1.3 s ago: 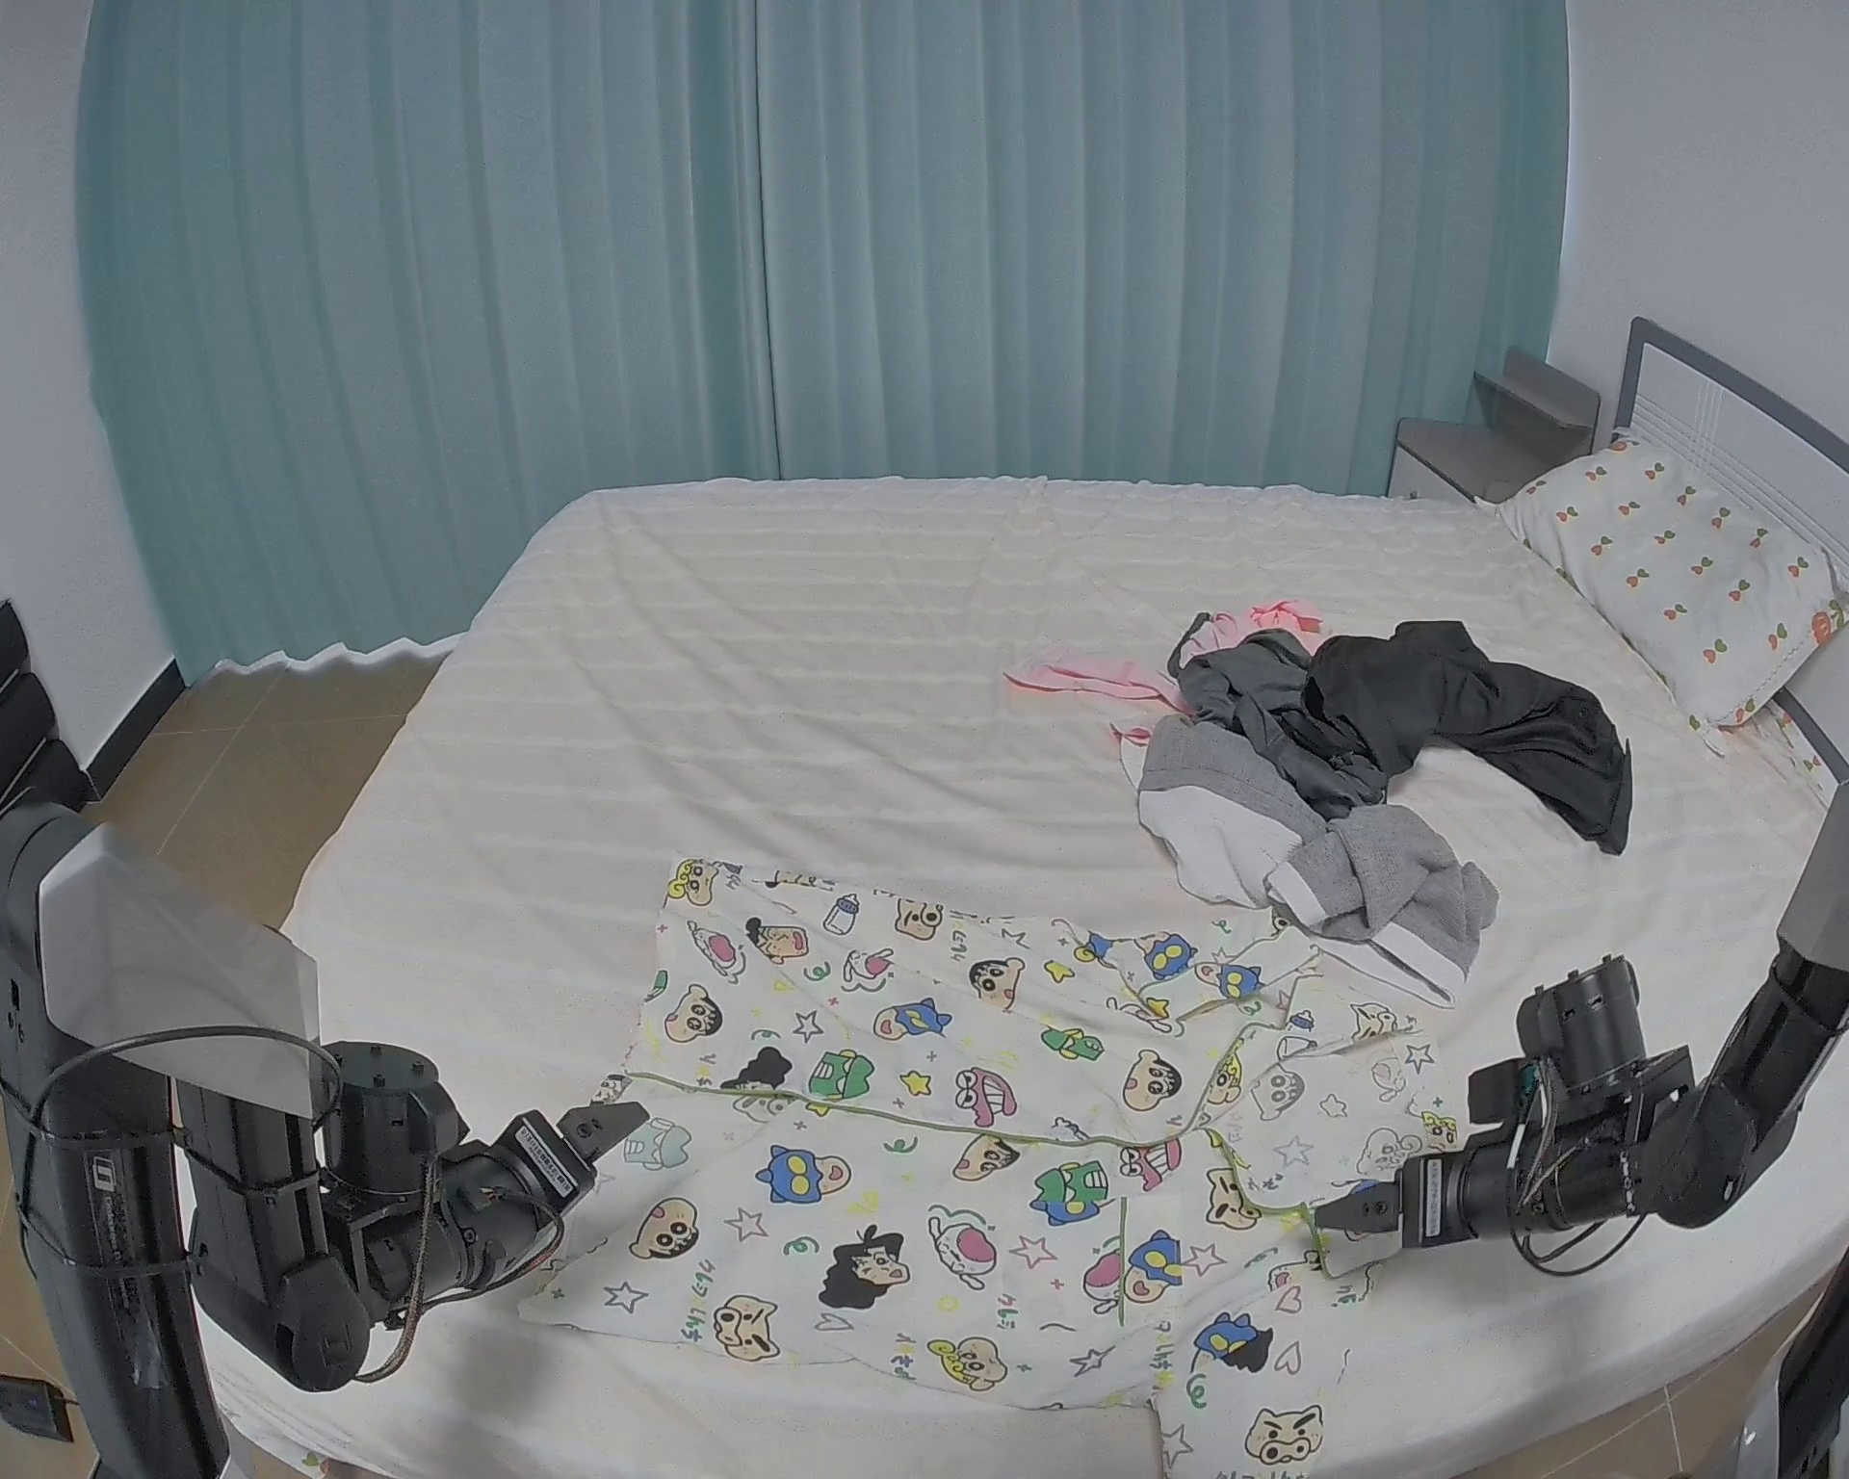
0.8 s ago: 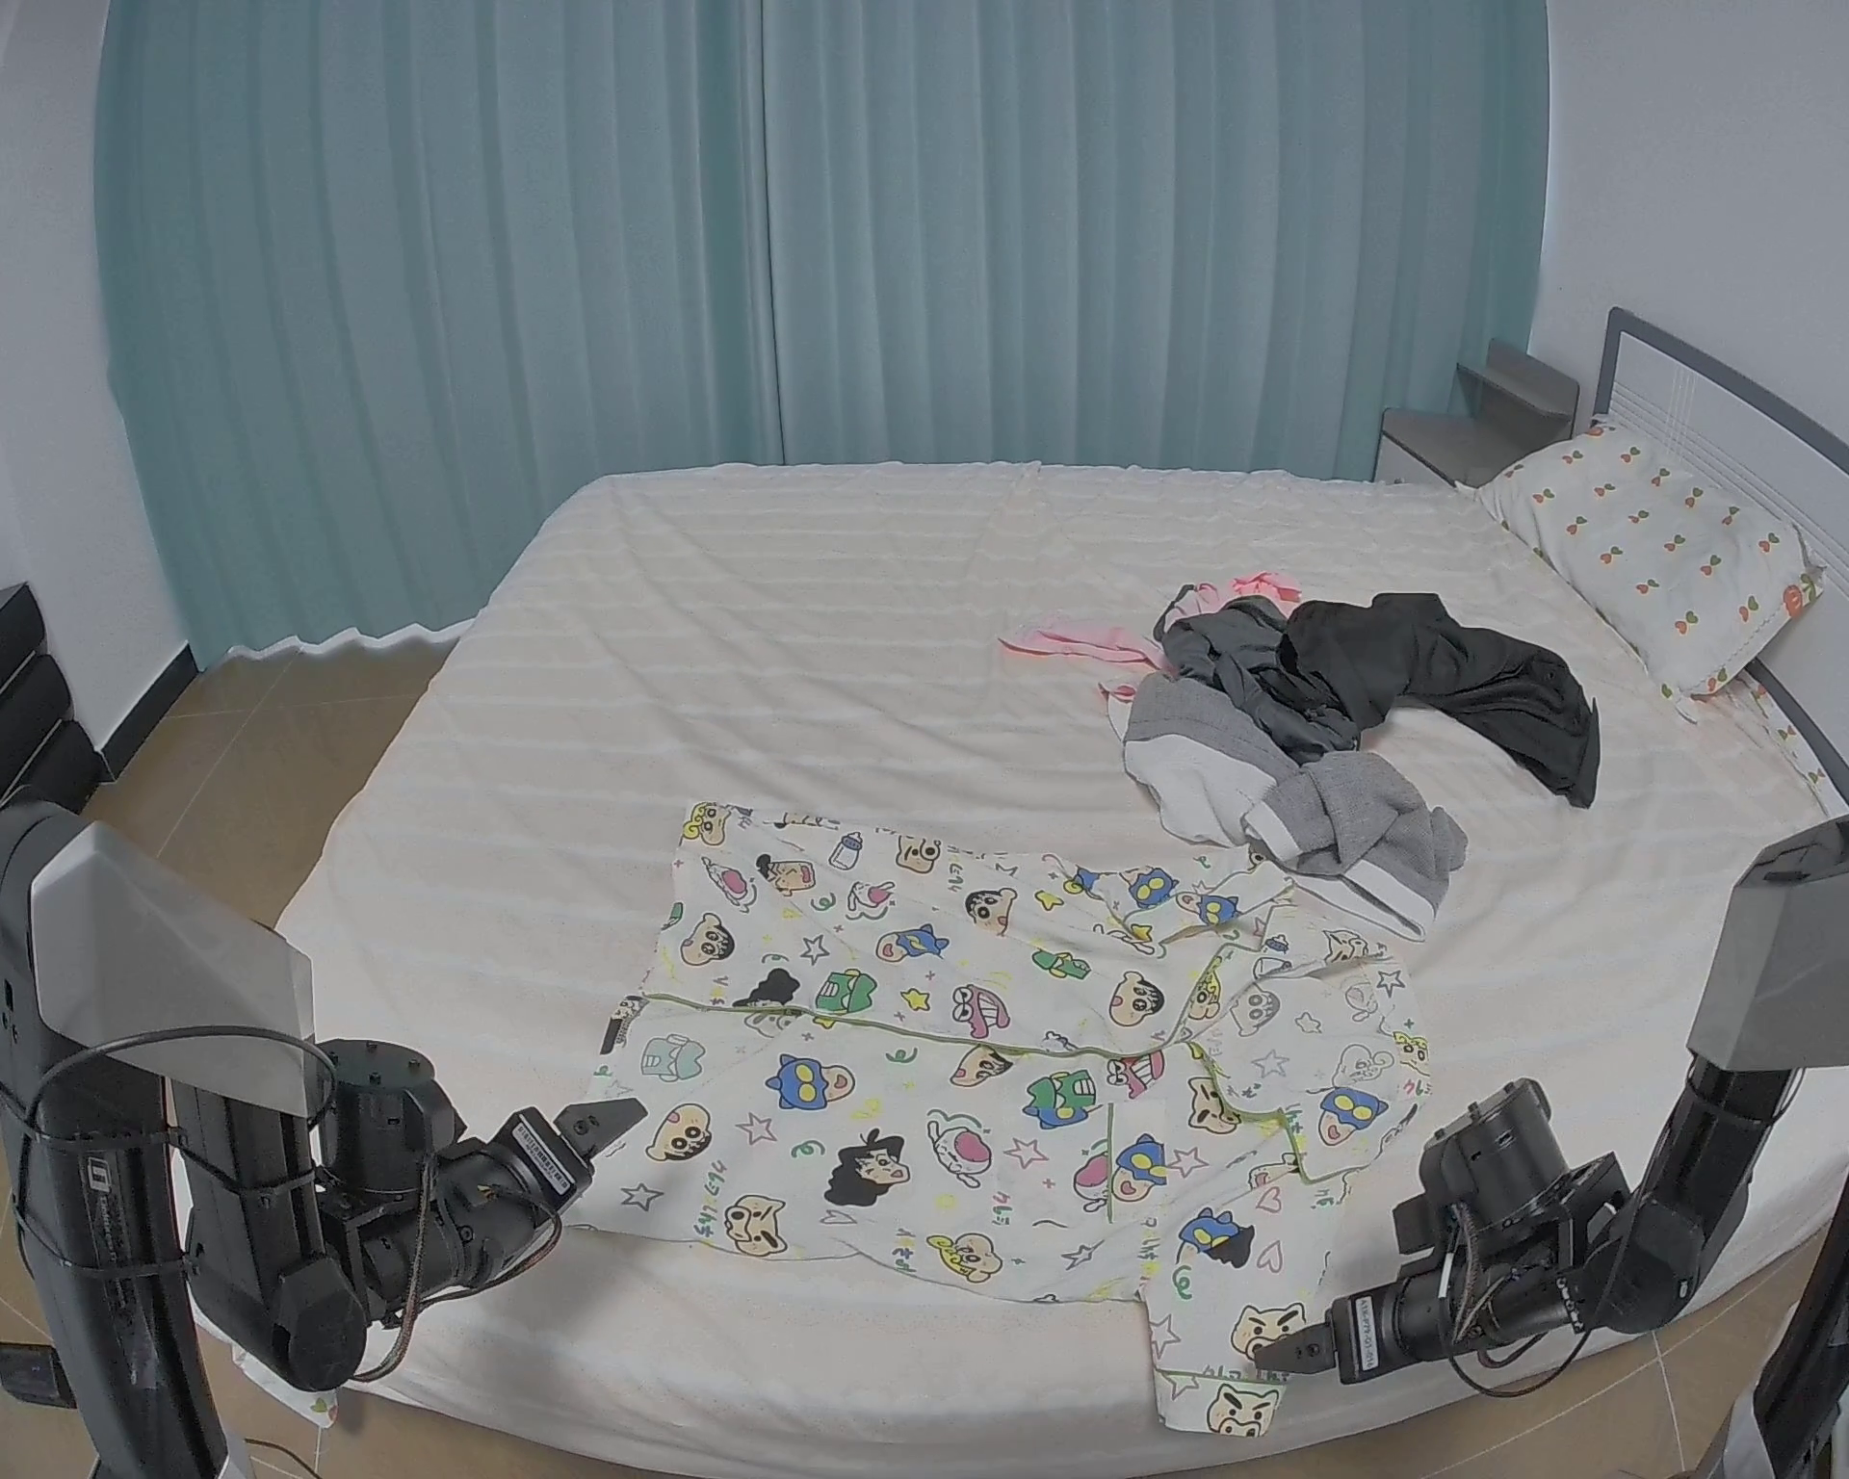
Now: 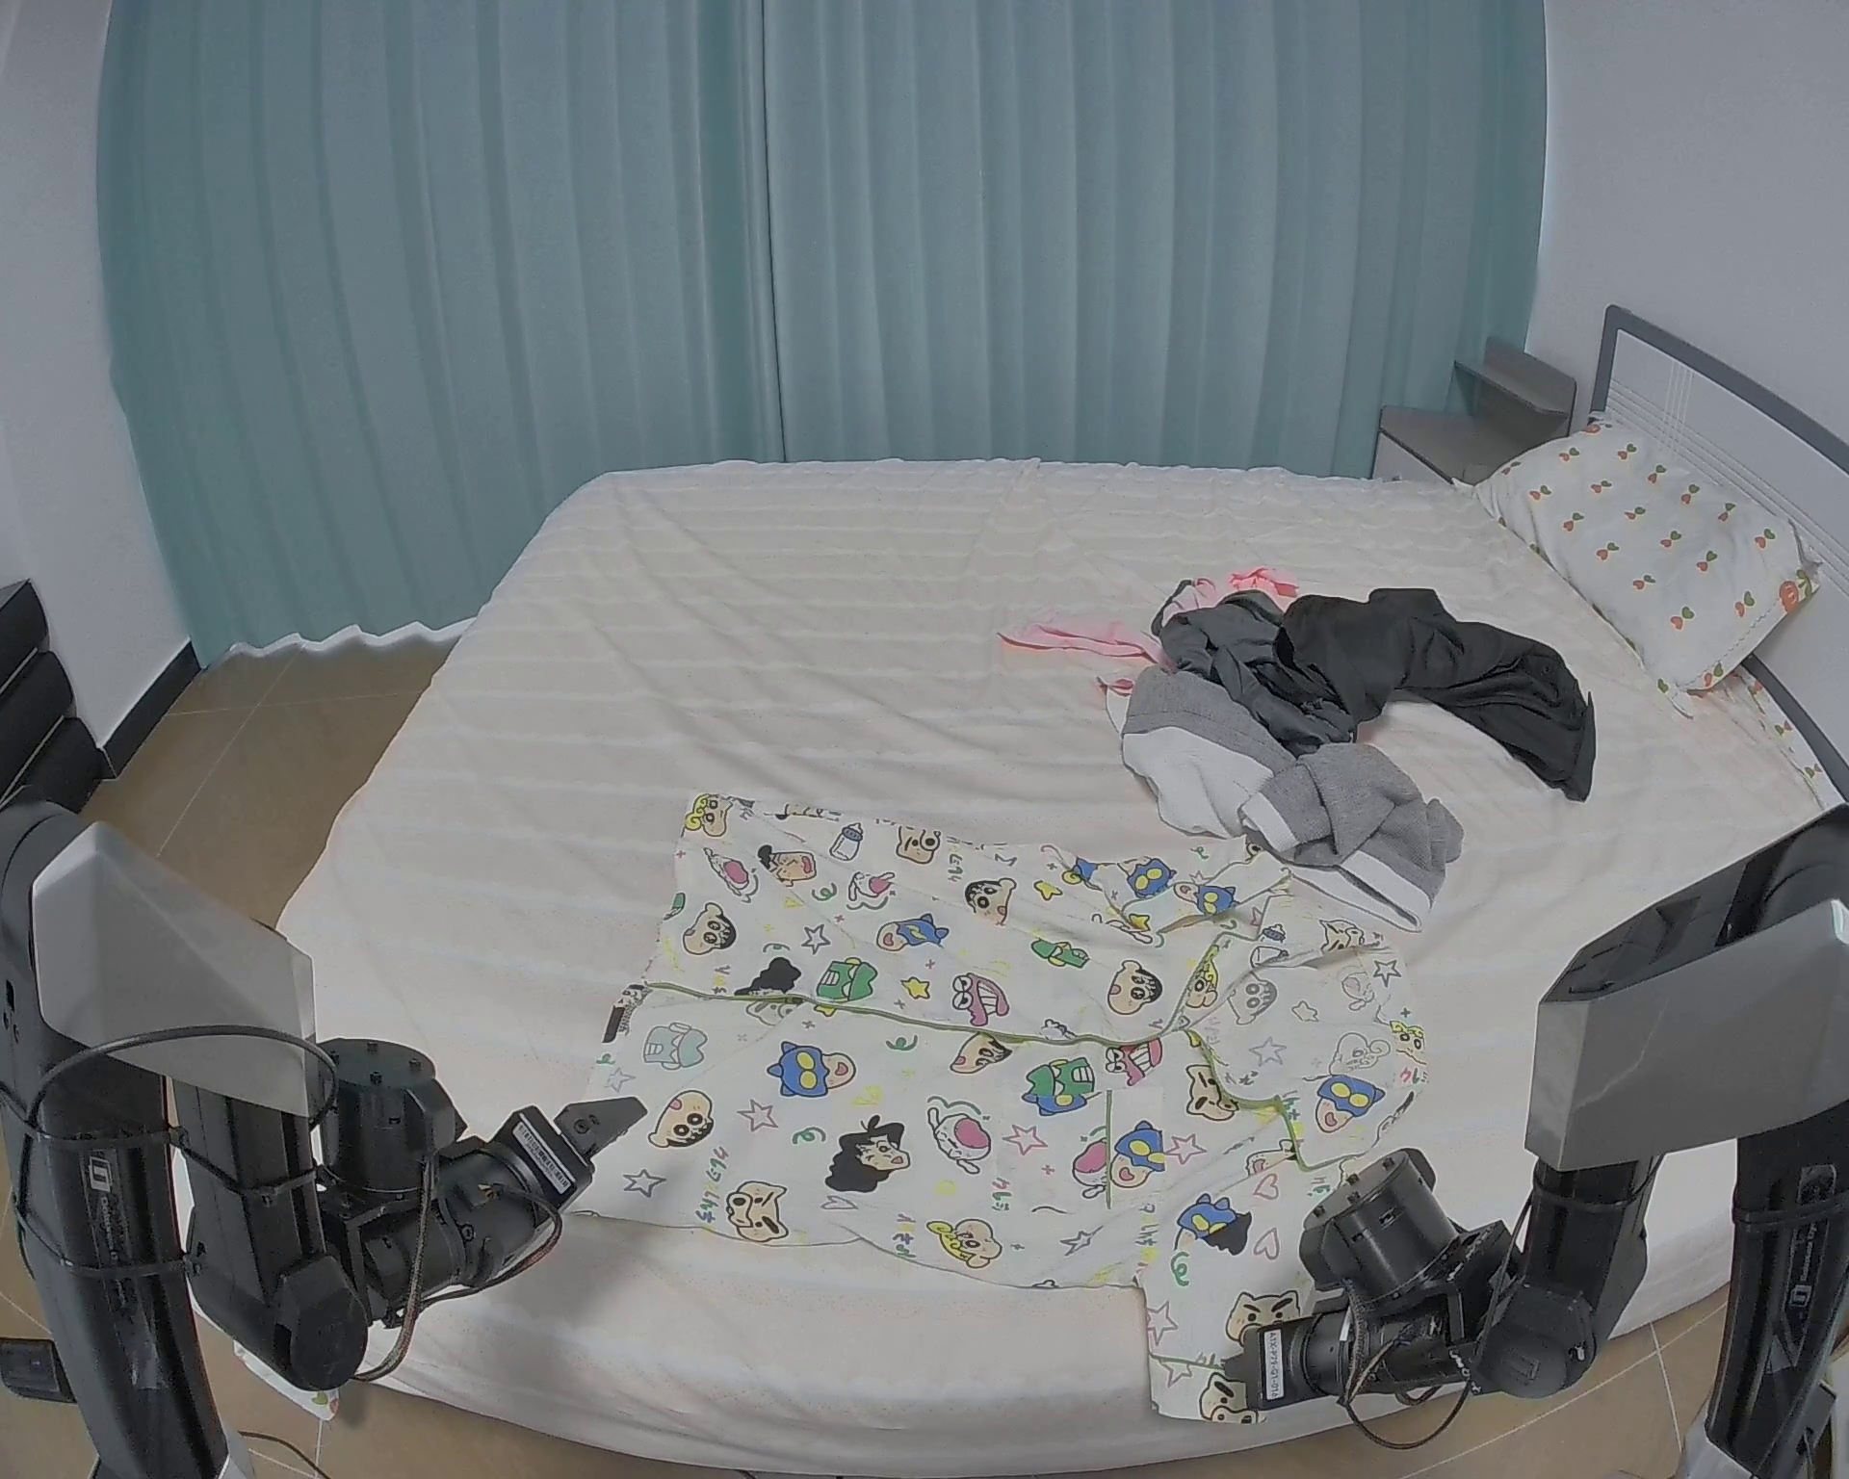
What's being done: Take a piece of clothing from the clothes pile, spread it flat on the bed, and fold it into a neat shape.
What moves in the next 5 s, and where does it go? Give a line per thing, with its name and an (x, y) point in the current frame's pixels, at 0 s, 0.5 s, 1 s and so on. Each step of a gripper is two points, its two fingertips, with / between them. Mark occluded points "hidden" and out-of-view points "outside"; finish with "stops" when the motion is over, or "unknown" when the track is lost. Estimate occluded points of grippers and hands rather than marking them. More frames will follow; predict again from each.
robot's right gripper: (1242, 1358)/(1270, 1353) (1272, 1331)/(1278, 1330) (1338, 1273)/(1344, 1272) (1349, 1264)/(1355, 1263) (1295, 1237)/(1339, 1232) (1284, 1290)/(1400, 1273) (1343, 1320)/(1453, 1283) (1286, 1326)/(1399, 1274) (1306, 1325)/(1326, 1314) (1325, 1335)/(1330, 1333) (1381, 1384)/(1386, 1381)

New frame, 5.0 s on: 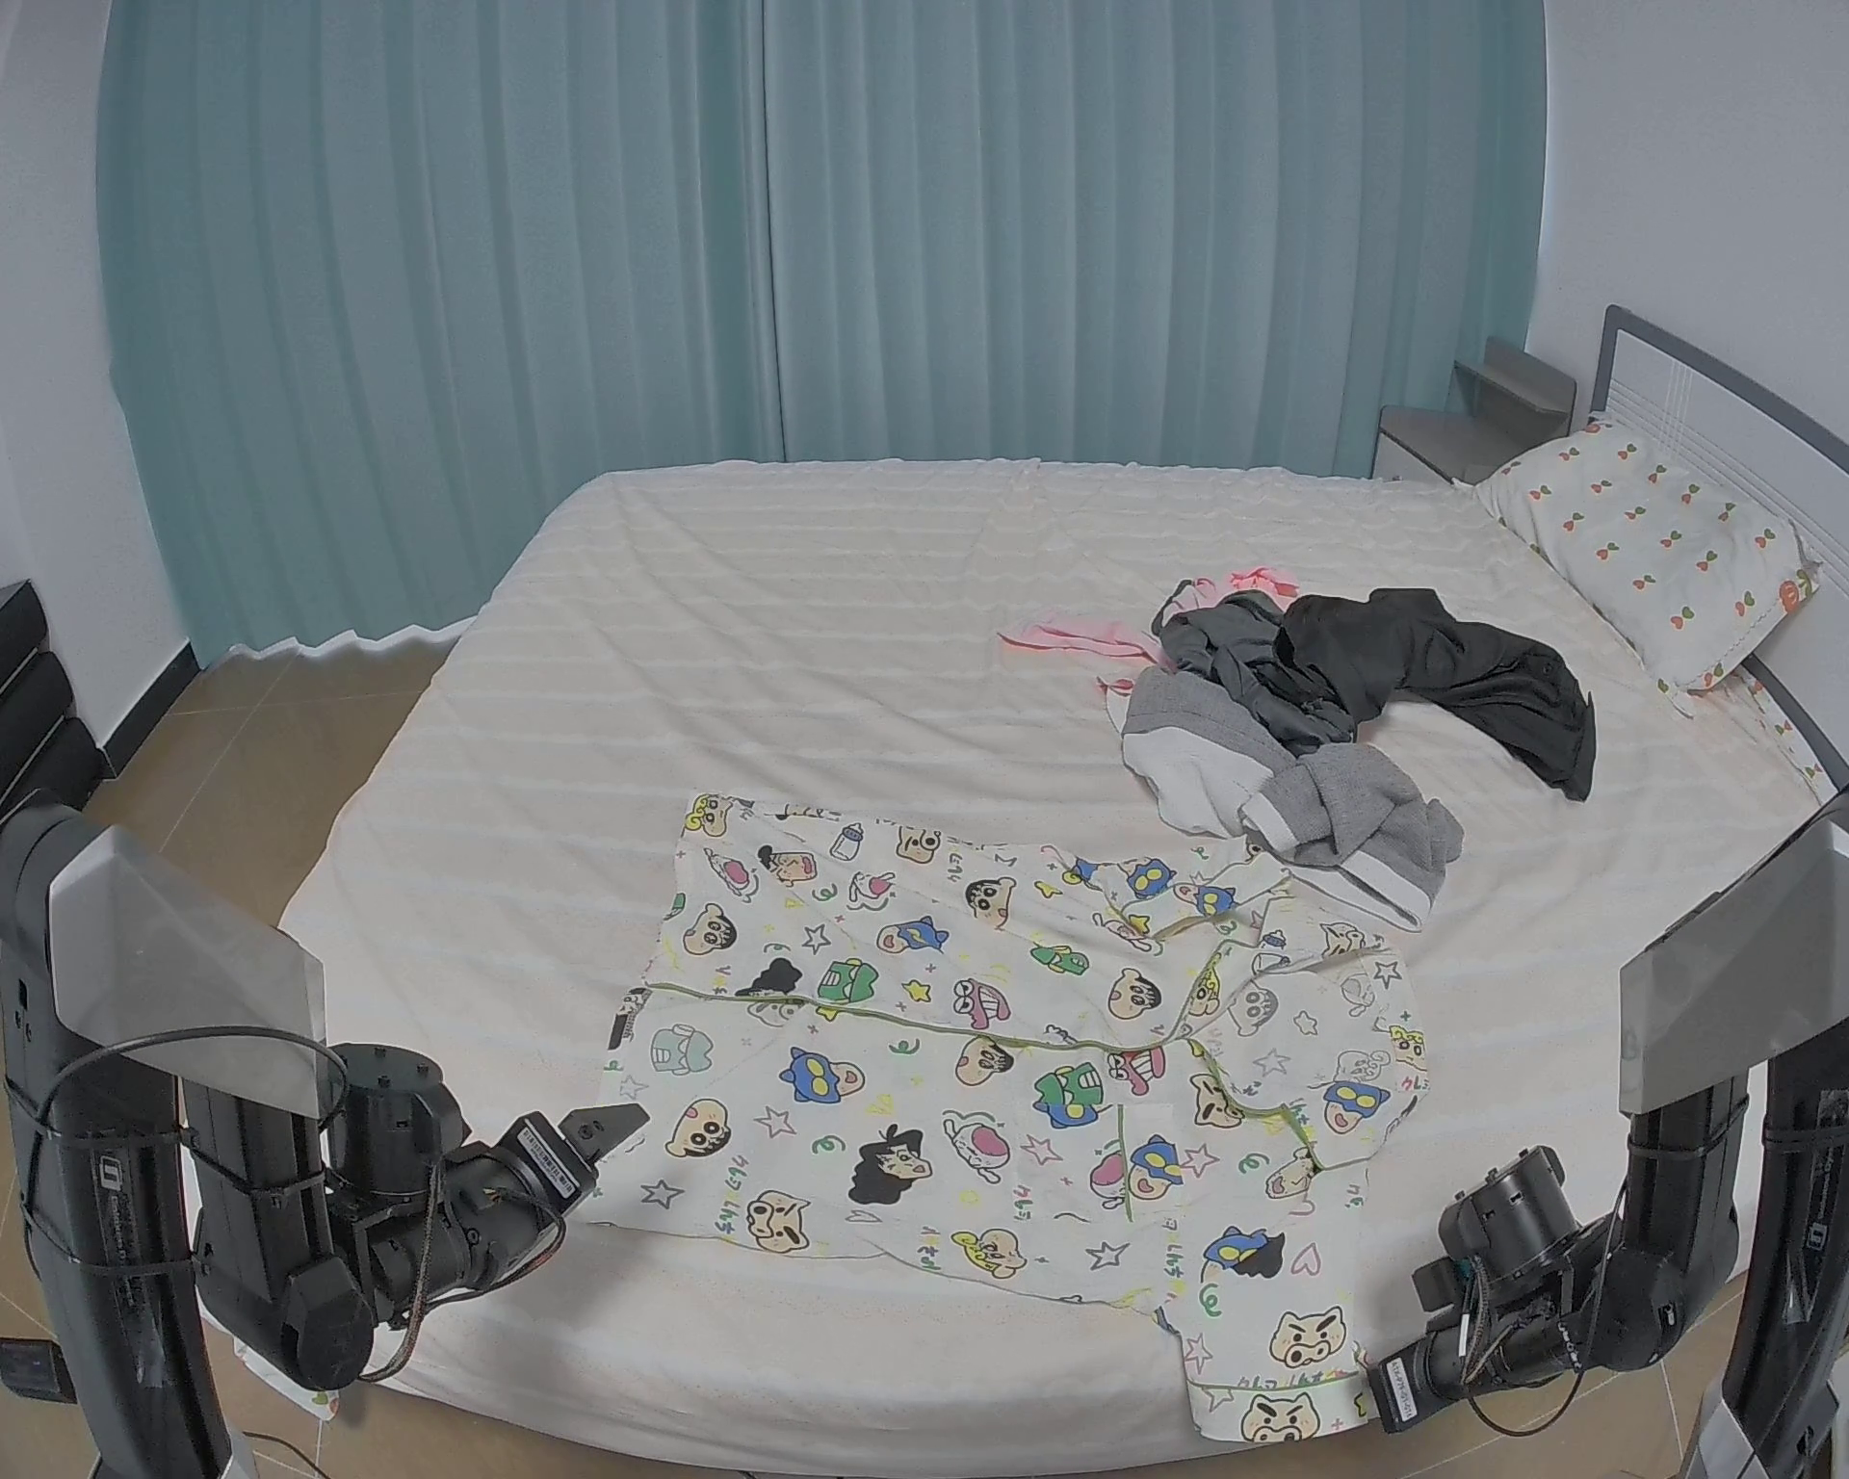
robot's left gripper: (560, 1196)/(638, 1117) (560, 1197)/(638, 1118) (560, 1197)/(638, 1118) (568, 1180)/(656, 1117) (627, 1152)/(716, 1096) (617, 1177)/(728, 1140) (673, 1194)/(795, 1168) (744, 1224)/(868, 1217) (741, 1301)/(863, 1328) (733, 1253)/(851, 1238) (672, 1155)/(770, 1096)
robot's right gripper: (1381, 1384)/(1386, 1381) (1393, 1409)/(1398, 1406) (1403, 1427)/(1418, 1419) (1339, 1377)/(1457, 1324) (1267, 1248)/(1385, 1245) (1260, 1241)/(1374, 1239) (1238, 1257)/(1349, 1252) stops

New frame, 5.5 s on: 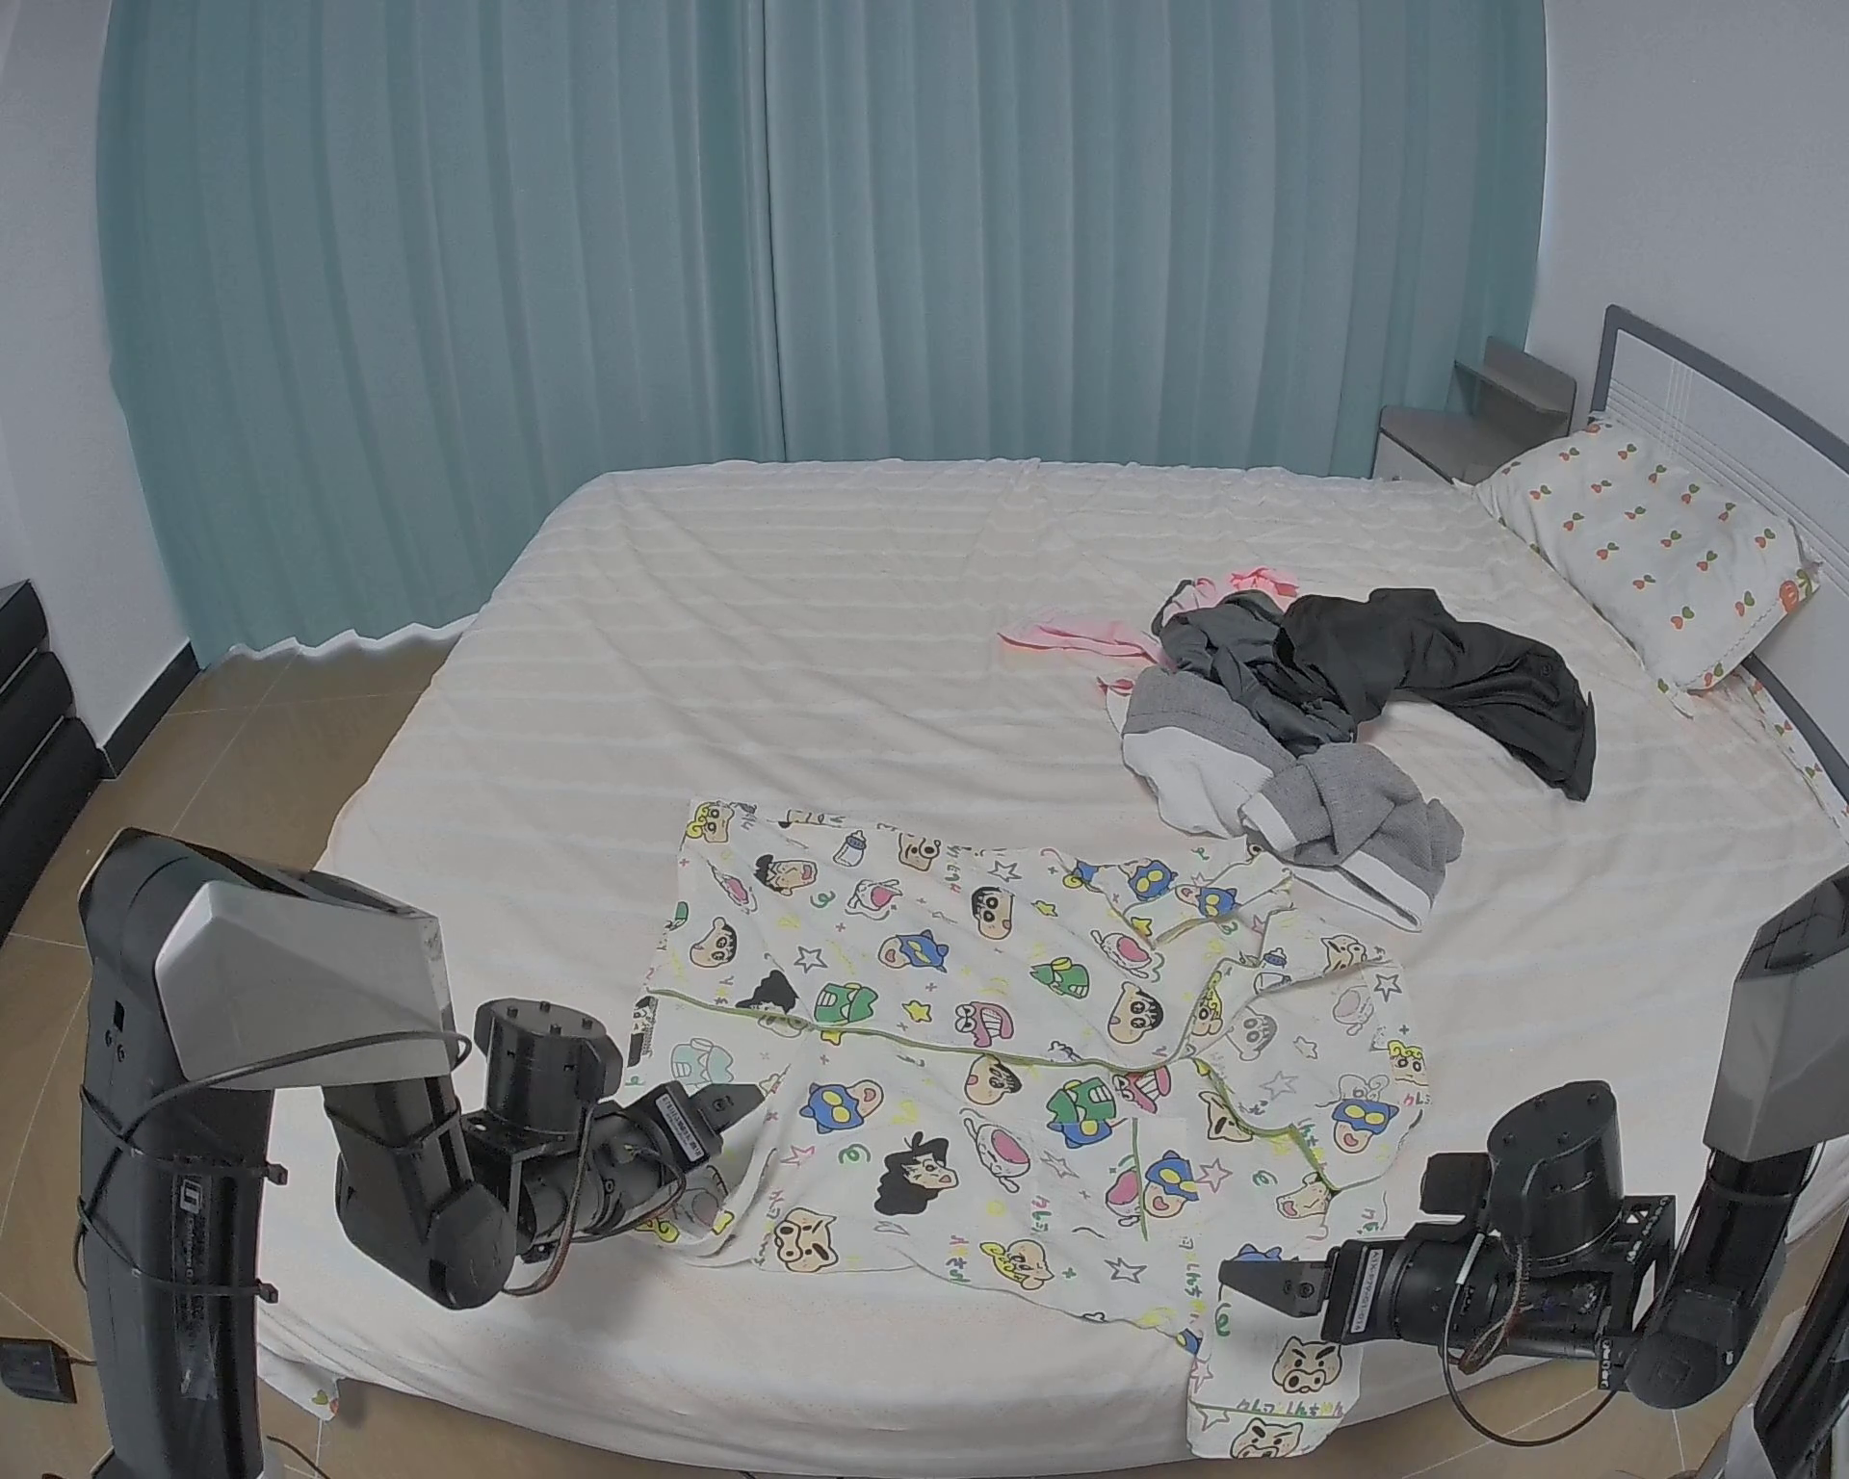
robot's left gripper: (656, 1151)/(753, 1091) (665, 1154)/(768, 1091) (647, 1149)/(740, 1059) (632, 1168)/(745, 1098) (647, 1181)/(766, 1126) (697, 1187)/(797, 1143) (716, 1153)/(722, 1150) (678, 1094)/(684, 1092) (663, 1044)/(668, 1041) (621, 1035)/(723, 972) (602, 1088)/(704, 1016)

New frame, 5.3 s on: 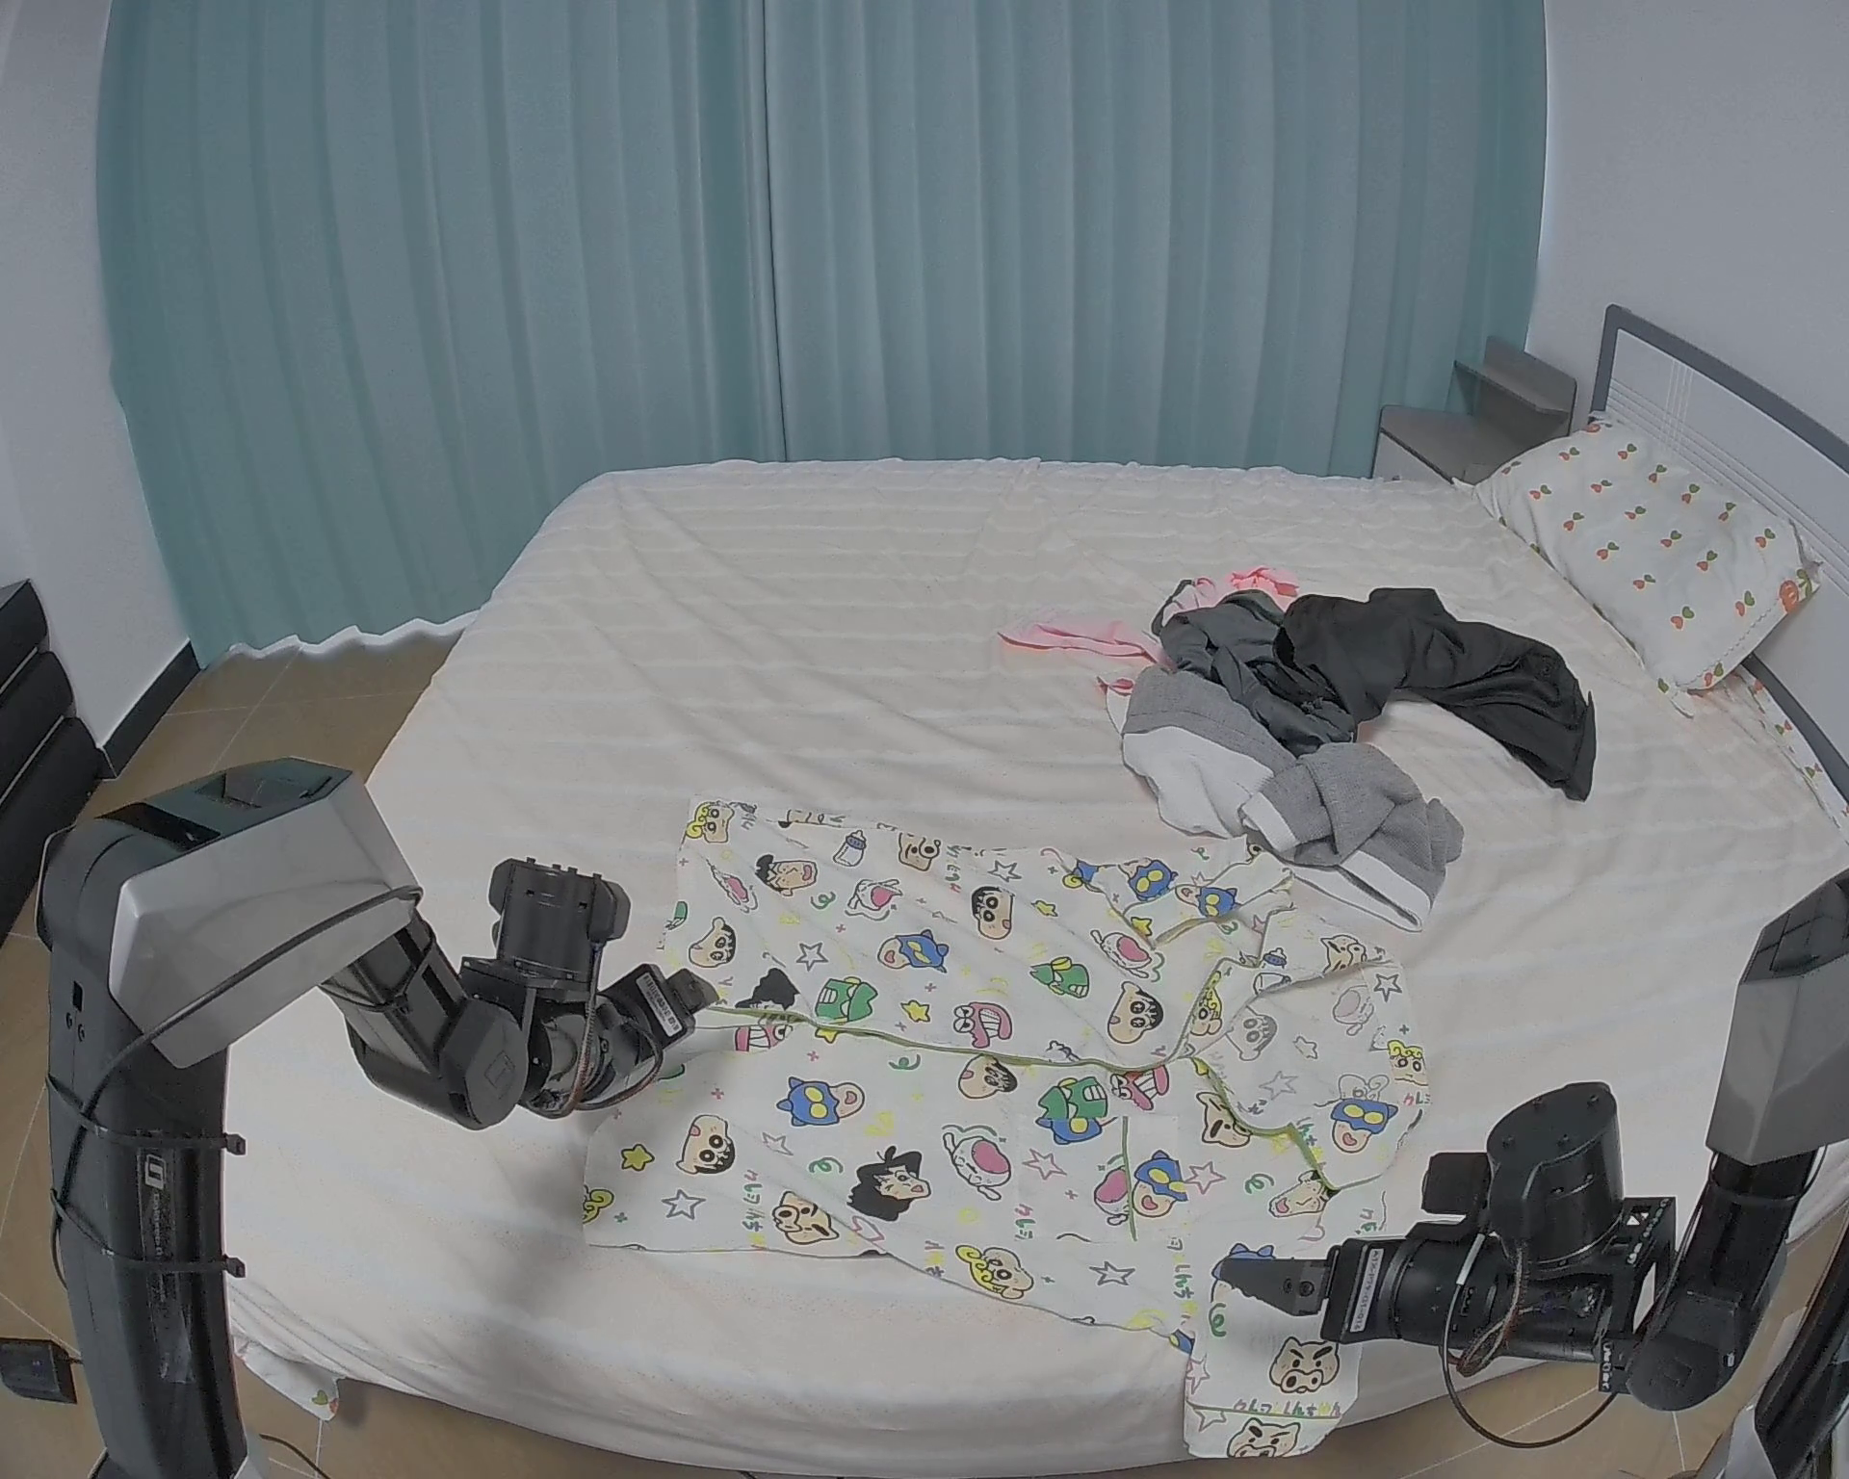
robot's left gripper: (600, 1059)/(701, 995) (631, 1045)/(733, 1001) (646, 1059)/(742, 1025) (666, 1036)/(671, 1034) (644, 990)/(649, 988) (585, 1013)/(686, 977) (533, 1124)/(633, 1075) (554, 1185)/(656, 1133) (580, 1197)/(698, 1172) (634, 1198)/(644, 1196) (600, 1228)/(605, 1226)
robot's right gripper: (1230, 1263)/(1343, 1260) (1230, 1266)/(1343, 1263) (1229, 1267)/(1342, 1264) (1229, 1268)/(1342, 1265) (1229, 1268)/(1342, 1265) (1230, 1268)/(1343, 1265) (1241, 1262)/(1354, 1262) (1247, 1263)/(1361, 1264) (1246, 1264)/(1360, 1265) (1251, 1258)/(1365, 1261) (1271, 1277)/(1385, 1278)

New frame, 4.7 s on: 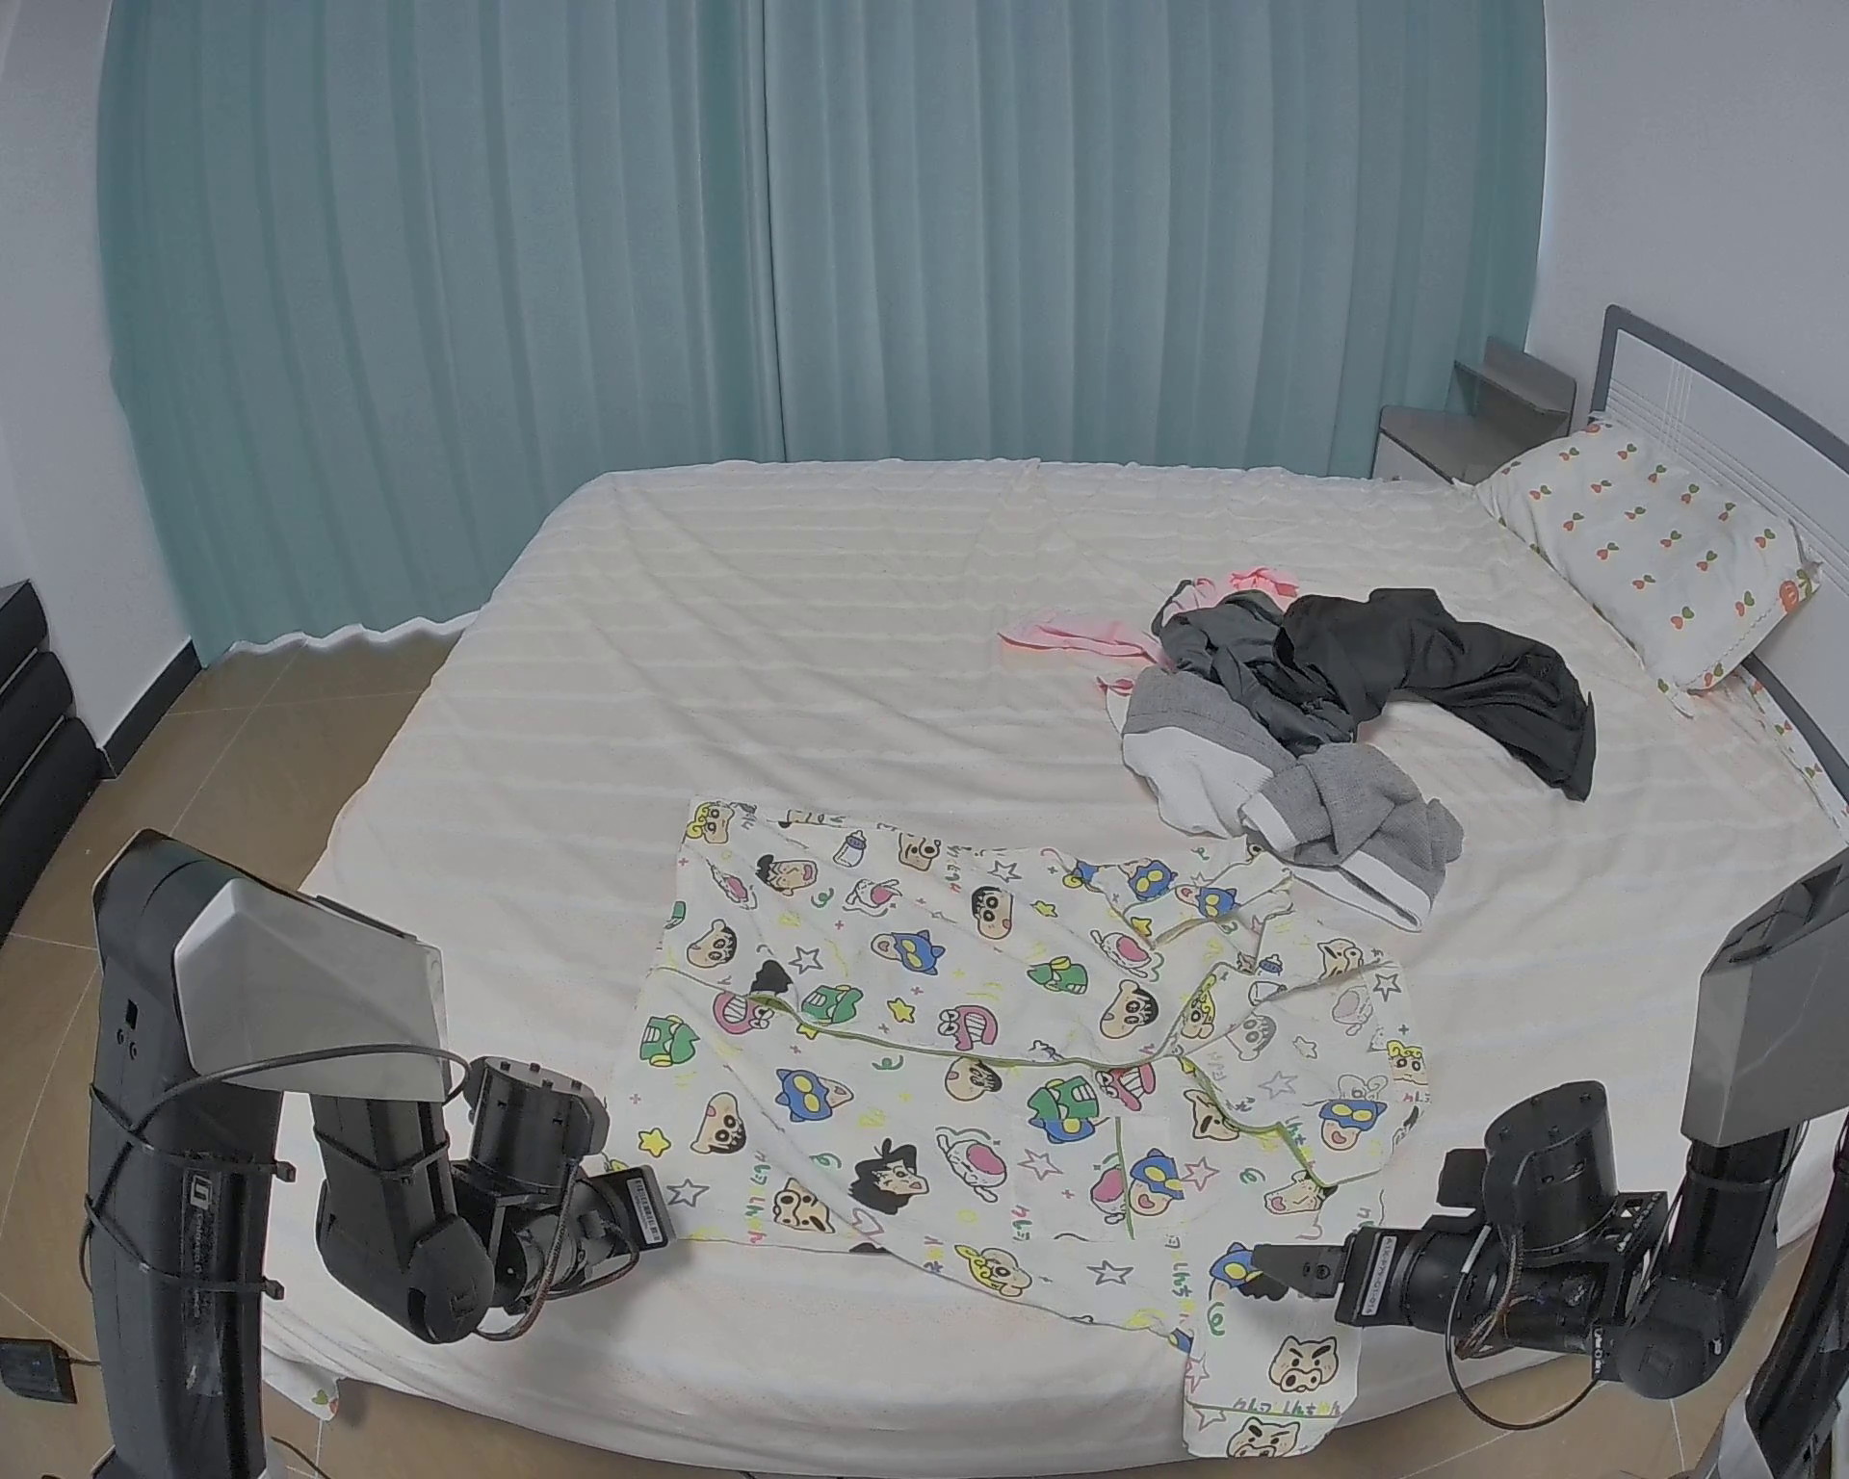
white cartoon-print pajama shirt: (1020, 1080) (1010, 1088) (1005, 1092) (1000, 1097) (998, 1101) (995, 1109) (994, 1114) (994, 1115) (994, 1125) (994, 1141) (994, 1207)
robot's left gripper: (626, 1202)/(631, 1201) (589, 1238)/(594, 1237) (569, 1265)/(574, 1264) (573, 1282)/(578, 1281) (568, 1286)/(574, 1285) (552, 1308)/(557, 1308) (550, 1323)/(555, 1323) (482, 1317)/(603, 1308) (454, 1181)/(525, 1102) (460, 1092)/(491, 975) (469, 1105)/(500, 987)
robot's right gripper: (1264, 1250)/(1376, 1256) (1275, 1301)/(1390, 1295) (1265, 1331)/(1378, 1306) (1242, 1330)/(1355, 1304) (1301, 1337)/(1307, 1335) (1312, 1363)/(1317, 1361) (1323, 1375)/(1329, 1372) (1267, 1391)/(1384, 1354) (1289, 1223)/(1403, 1210) (1289, 1005)/(1389, 1039) (1200, 938)/(1295, 996)

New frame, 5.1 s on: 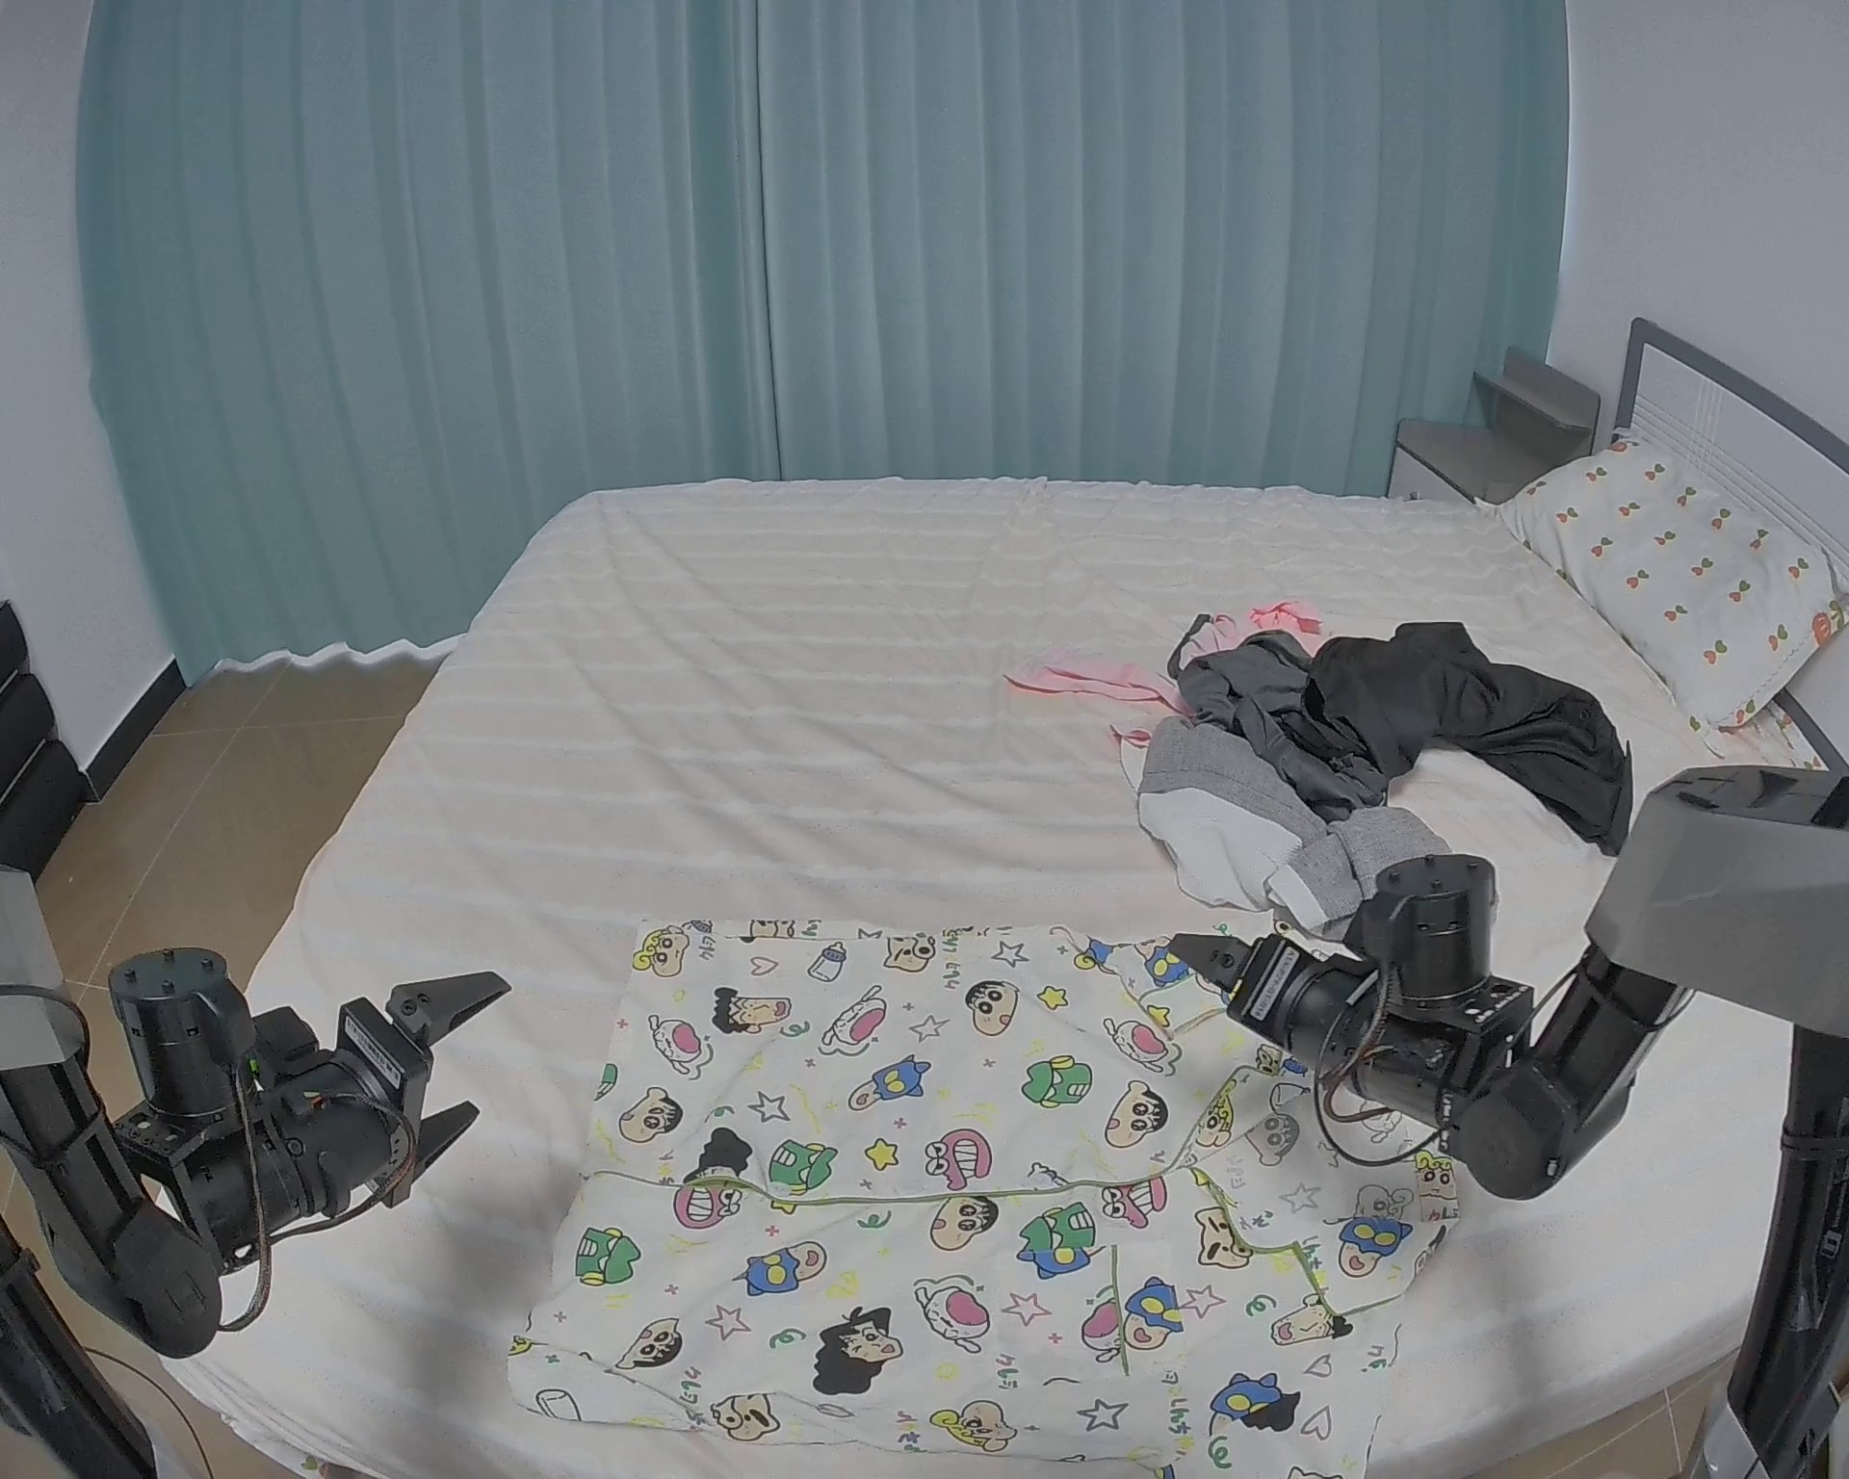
robot's left gripper: (473, 1111)/(502, 992) (492, 1137)/(521, 1020) (495, 1146)/(525, 1030) (497, 1157)/(529, 1042) (500, 1163)/(532, 1049) (502, 1169)/(535, 1055) (509, 1182)/(545, 1069) (512, 1188)/(549, 1076) stops
robot's right gripper: (1170, 951)/(1264, 1012) (1142, 985)/(1237, 1046) (1149, 971)/(1245, 1031) (1129, 866)/(1219, 930) (1148, 957)/(1248, 1007) (1155, 955)/(1256, 1004) (1118, 825)/(1206, 892) (1137, 752)/(1219, 820) (1110, 880)/(1203, 937) (1049, 864)/(1145, 916) (1070, 766)/(1160, 825)

